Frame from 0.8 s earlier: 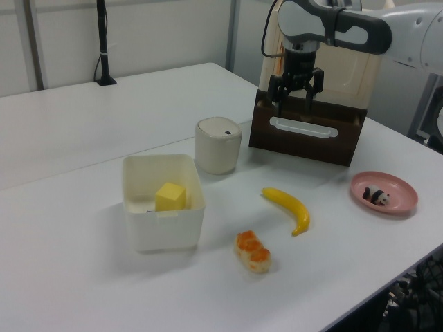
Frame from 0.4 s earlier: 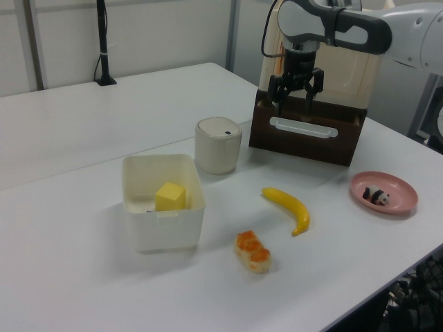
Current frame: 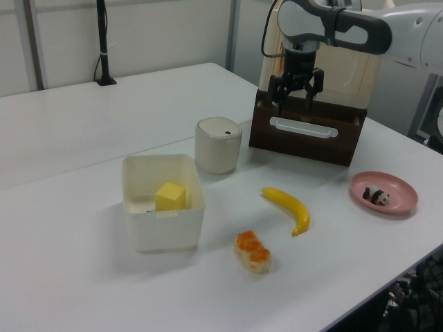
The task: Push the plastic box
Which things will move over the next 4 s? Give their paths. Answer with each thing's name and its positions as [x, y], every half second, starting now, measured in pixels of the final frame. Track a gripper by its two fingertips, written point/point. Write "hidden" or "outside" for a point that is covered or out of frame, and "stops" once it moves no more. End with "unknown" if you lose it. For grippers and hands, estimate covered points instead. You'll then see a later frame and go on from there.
white plastic box: [163, 203] [163, 203] [163, 203] [163, 203] [163, 203] [163, 203] [158, 203] [146, 202] [140, 202]
yellow cube: [170, 199] [170, 199] [170, 199] [170, 199] [170, 199] [170, 199] [168, 199] [161, 200] [158, 201]
gripper: [307, 108]/[279, 114] [307, 108]/[279, 114] [305, 110]/[277, 115] [301, 110]/[276, 118] [273, 126]/[264, 140] [230, 157]/[231, 174] [211, 176]/[213, 196] [193, 187]/[192, 209] [188, 176]/[187, 199]

